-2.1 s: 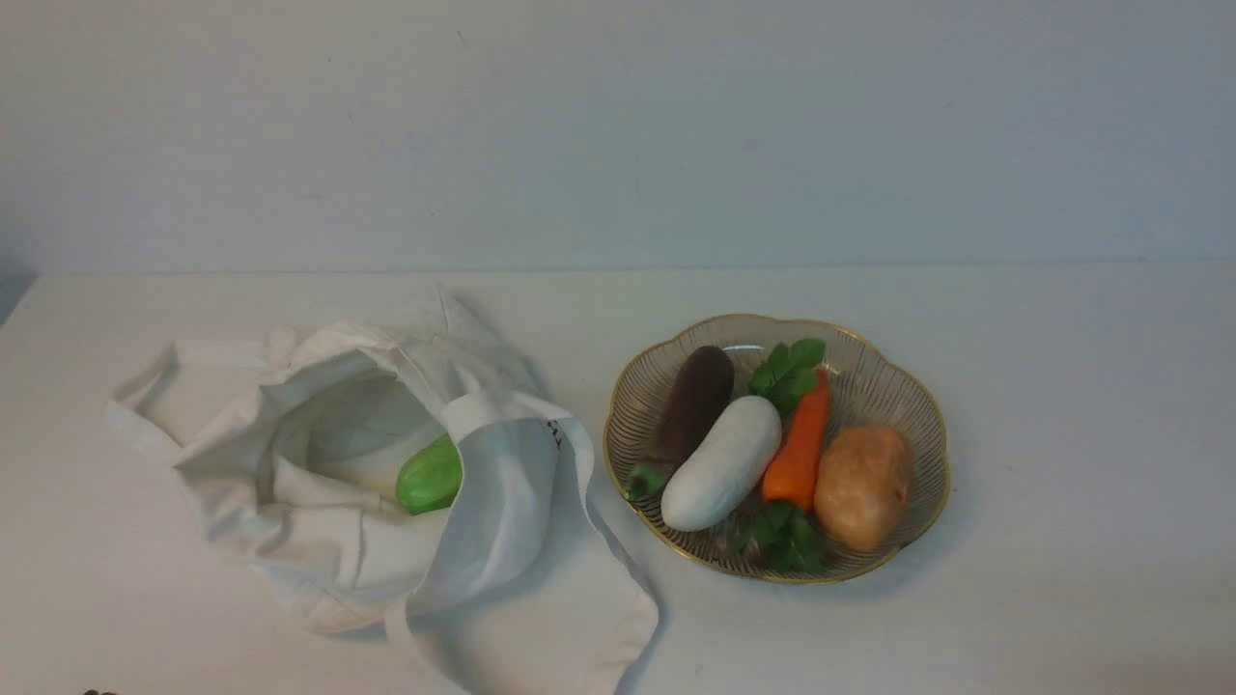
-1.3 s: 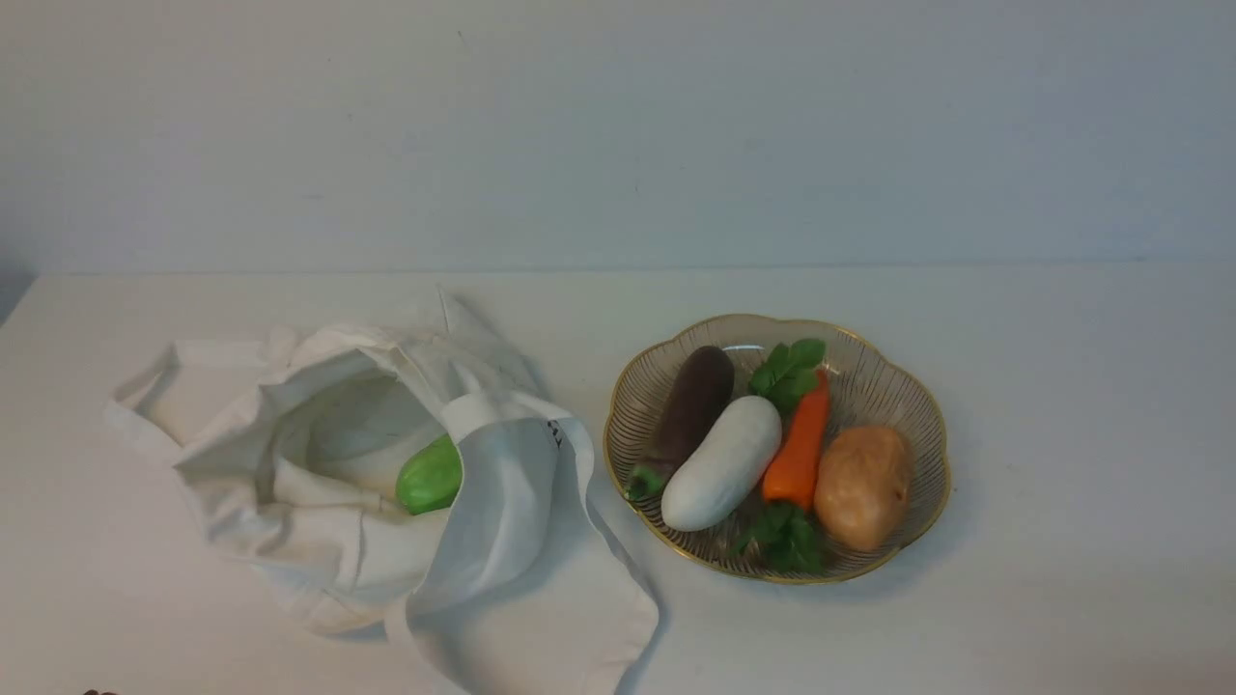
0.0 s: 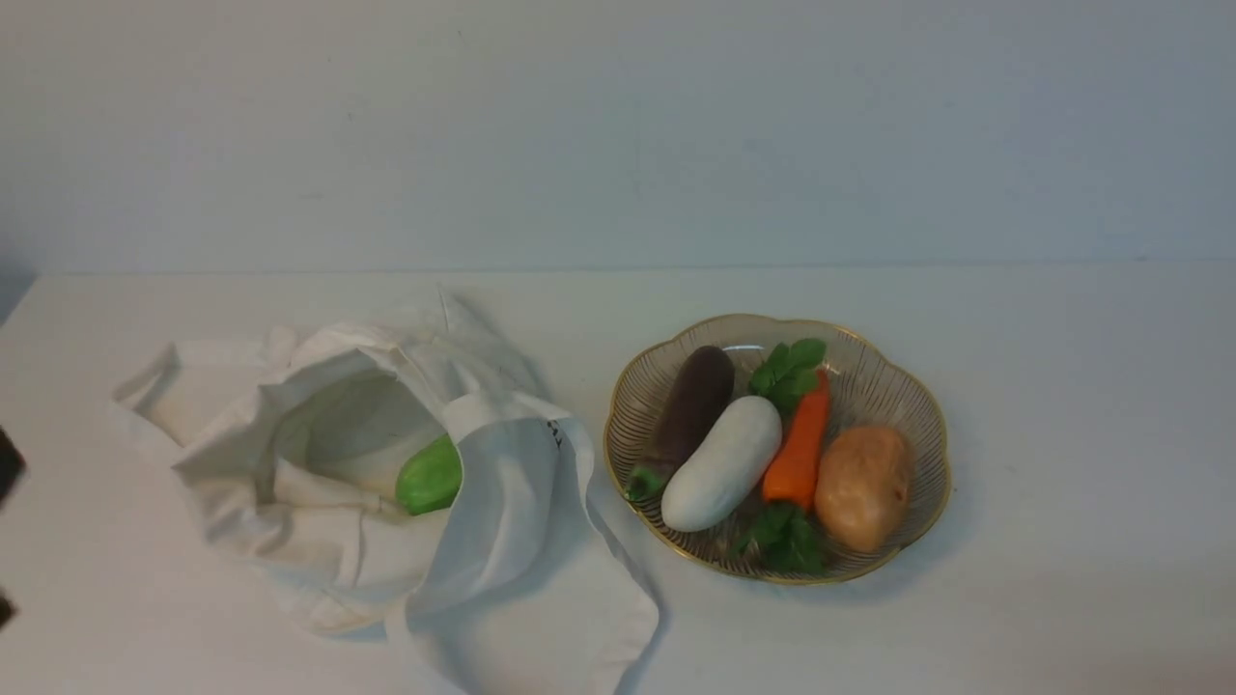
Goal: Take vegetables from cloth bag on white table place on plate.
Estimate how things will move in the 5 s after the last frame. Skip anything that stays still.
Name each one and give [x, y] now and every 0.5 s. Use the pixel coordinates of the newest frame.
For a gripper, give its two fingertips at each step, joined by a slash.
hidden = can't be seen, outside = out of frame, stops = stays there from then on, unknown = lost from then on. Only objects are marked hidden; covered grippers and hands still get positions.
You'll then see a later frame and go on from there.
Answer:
green cucumber: [444, 467] [444, 467] [444, 467] hidden hidden hidden hidden hidden [324, 498] [336, 505] [609, 465]
white cloth bag: [379, 479] [379, 479] [379, 478] [381, 477] [382, 475] [393, 473] [400, 473] [389, 485] [379, 497] [366, 502] [363, 502]
robot's left gripper: [4, 443]/[4, 443] [273, 490]/[273, 490] [374, 454]/[387, 462] [390, 462]/[441, 491] [418, 455]/[472, 482] [430, 434]/[488, 446] [447, 458]/[483, 464] [427, 475]/[465, 483] [286, 547]/[330, 560] [171, 572]/[226, 587] [527, 575]/[573, 610]

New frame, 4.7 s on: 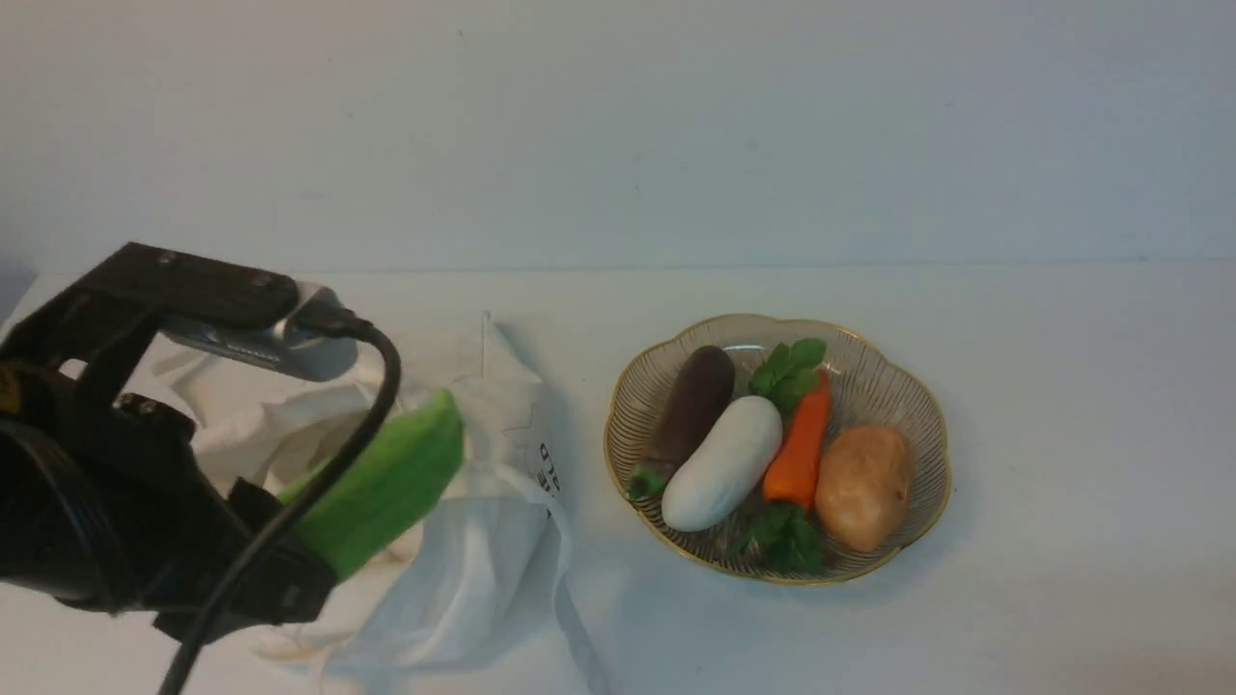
green cucumber: [367, 490] [771, 448] [801, 419] [819, 409] stops
robot's left gripper: [261, 573]/[312, 596] [669, 522]/[716, 551] [772, 469]/[817, 491] [716, 416]/[787, 442] [600, 260]/[600, 260] [336, 420]/[336, 420] [81, 579]/[81, 579] outside outside outside outside

